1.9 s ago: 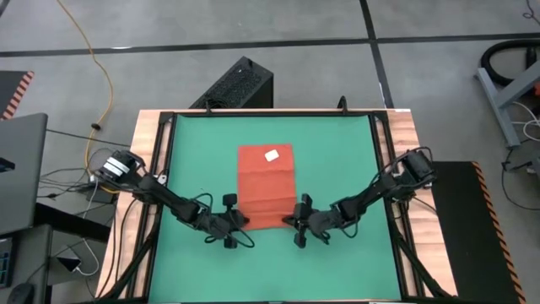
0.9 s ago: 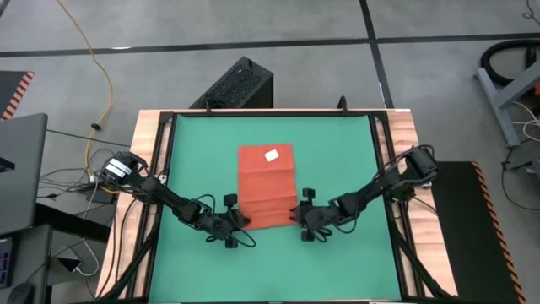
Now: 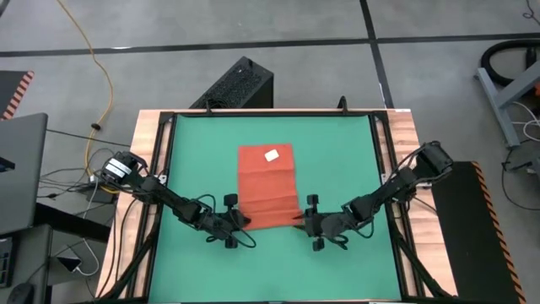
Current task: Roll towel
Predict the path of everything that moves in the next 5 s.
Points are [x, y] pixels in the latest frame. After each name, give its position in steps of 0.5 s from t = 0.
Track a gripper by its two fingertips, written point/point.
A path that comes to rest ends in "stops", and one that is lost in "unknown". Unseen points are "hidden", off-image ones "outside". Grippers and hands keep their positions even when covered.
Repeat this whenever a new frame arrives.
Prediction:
robot's left gripper: [246, 221]/[246, 221] [246, 221]/[246, 221] [246, 221]/[246, 221] [246, 221]/[246, 221] [246, 220]/[246, 220] [245, 221]/[245, 221] [246, 224]/[246, 224] [247, 229]/[247, 229] [243, 234]/[243, 234] [246, 224]/[246, 224] [257, 219]/[257, 219]
robot's right gripper: [293, 226]/[293, 218] [293, 223]/[292, 212] [294, 228]/[293, 215] [293, 231]/[291, 219] [293, 224]/[293, 213] [294, 217]/[294, 212] [297, 218]/[297, 217] [293, 218]/[294, 217] [297, 209]/[298, 209] stops

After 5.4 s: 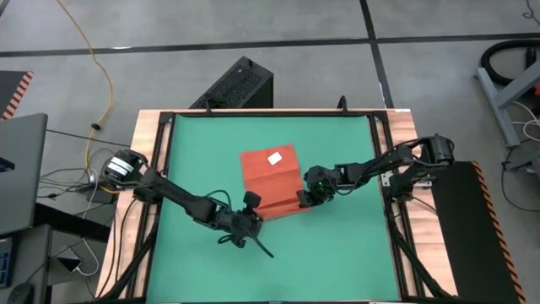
robot's left gripper: [265, 219]/[265, 219] [258, 216]/[258, 216] [254, 214]/[254, 214] [252, 215]/[252, 215] [251, 215]/[251, 215] [252, 217]/[252, 217] [260, 212]/[260, 212] [256, 215]/[256, 215] [253, 214]/[253, 214] stops
robot's right gripper: [298, 207]/[299, 207] [296, 208]/[298, 207] [291, 205]/[296, 202] [293, 200]/[295, 192] [296, 207]/[296, 206] [296, 202]/[296, 201] [295, 203]/[296, 202] [294, 203]/[294, 202] [291, 202]/[291, 201] [294, 217]/[293, 205] [292, 213]/[291, 198]

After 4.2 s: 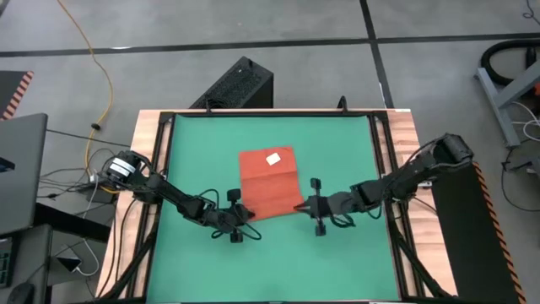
orange towel: [270, 183] [270, 183] [269, 183] [269, 182] [272, 183] [280, 187] [281, 184] [283, 183] [284, 182] stops
robot's left gripper: [252, 214]/[252, 214] [251, 214]/[251, 214] [249, 214]/[249, 214] [249, 215]/[249, 215] [257, 210]/[257, 210] [257, 208]/[257, 208] [257, 209]/[257, 209] [254, 205]/[254, 205] [263, 211]/[263, 211] [264, 206]/[264, 206] [263, 202]/[263, 202]
robot's right gripper: [294, 209]/[294, 207] [293, 221]/[291, 206] [296, 210]/[294, 196] [300, 201]/[301, 195] [302, 209]/[302, 207] [304, 211]/[304, 209] [304, 205]/[305, 205] [306, 200]/[307, 200] stops

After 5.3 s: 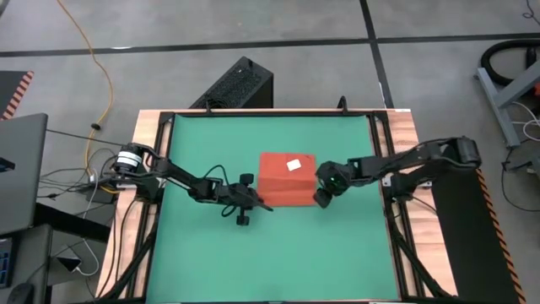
robot's left gripper: [261, 201]/[261, 201] [262, 201]/[262, 201] [266, 201]/[266, 201] [272, 184]/[272, 184] [267, 180]/[267, 180] [260, 184]/[260, 184] [260, 186]/[260, 186] [261, 186]/[261, 186] [260, 186]/[260, 186] [266, 191]/[266, 191] [267, 201]/[267, 201]
robot's right gripper: [312, 200]/[317, 194] [307, 190]/[310, 184] [307, 199]/[310, 194] [307, 200]/[309, 195] [307, 203]/[309, 197] [309, 203]/[312, 198] [309, 200]/[312, 195] [298, 204]/[300, 197] [298, 206]/[301, 201] stops

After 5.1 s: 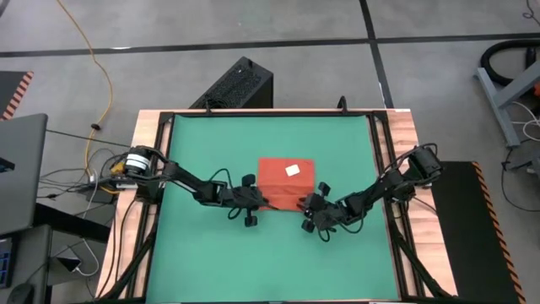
robot's left gripper: [266, 202]/[266, 202] [263, 204]/[263, 204] [263, 204]/[263, 204] [262, 205]/[262, 205] [263, 207]/[263, 207] [269, 192]/[269, 192] stops
robot's right gripper: [297, 207]/[300, 201] [301, 215]/[302, 207] [302, 217]/[303, 203] [310, 209]/[313, 197] [311, 202]/[312, 198] [310, 209]/[310, 207] [308, 210]/[308, 209] [311, 201]/[311, 200] [311, 194]/[312, 194] [308, 191]/[309, 190] [307, 190]/[308, 190]

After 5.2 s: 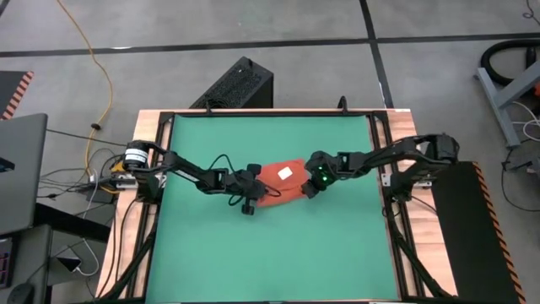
robot's left gripper: [269, 191]/[269, 191] [265, 185]/[265, 185] [264, 186]/[264, 186] [264, 187]/[264, 187] [264, 188]/[264, 188] [263, 190]/[263, 190] [260, 185]/[260, 185] [256, 182]/[256, 182] [261, 177]/[261, 177] [270, 180]/[270, 180] [264, 184]/[264, 184]

